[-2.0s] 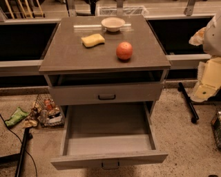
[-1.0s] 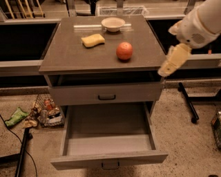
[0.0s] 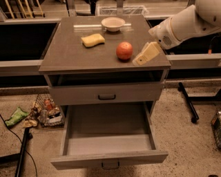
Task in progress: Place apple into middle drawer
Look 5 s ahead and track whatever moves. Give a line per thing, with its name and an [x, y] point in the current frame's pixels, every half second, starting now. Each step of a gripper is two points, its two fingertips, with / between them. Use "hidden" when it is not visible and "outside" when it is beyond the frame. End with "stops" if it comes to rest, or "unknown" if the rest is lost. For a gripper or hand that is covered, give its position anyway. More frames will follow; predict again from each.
red apple: [124, 51] [124, 51] [124, 51] [124, 51] [124, 51] [122, 52] [121, 49] [123, 48] [122, 51] [120, 56] [118, 69]
robot gripper with yellow fingers: [135, 64]/[138, 57] [124, 60]/[127, 52] [118, 59]/[121, 49] [114, 59]/[119, 48] [115, 58]/[118, 46] [115, 56]/[118, 47] [115, 53]/[118, 44] [118, 55]/[120, 43] [118, 58]/[119, 45] [116, 63]/[117, 50] [114, 76]/[115, 62]

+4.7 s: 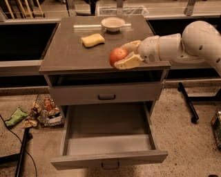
red apple: [119, 58] [117, 74] [114, 91] [108, 104] [97, 113] [87, 120] [82, 124] [79, 126] [83, 129] [88, 133] [91, 135]
robot gripper with yellow fingers: [115, 65]/[117, 52] [113, 82]/[115, 67] [110, 98]/[113, 82] [105, 112]/[107, 96] [93, 121]/[96, 105] [83, 128]/[87, 112] [78, 131]/[83, 116] [75, 133]/[80, 119] [79, 136]/[83, 123] [83, 139]/[88, 127] [87, 141]/[91, 129]

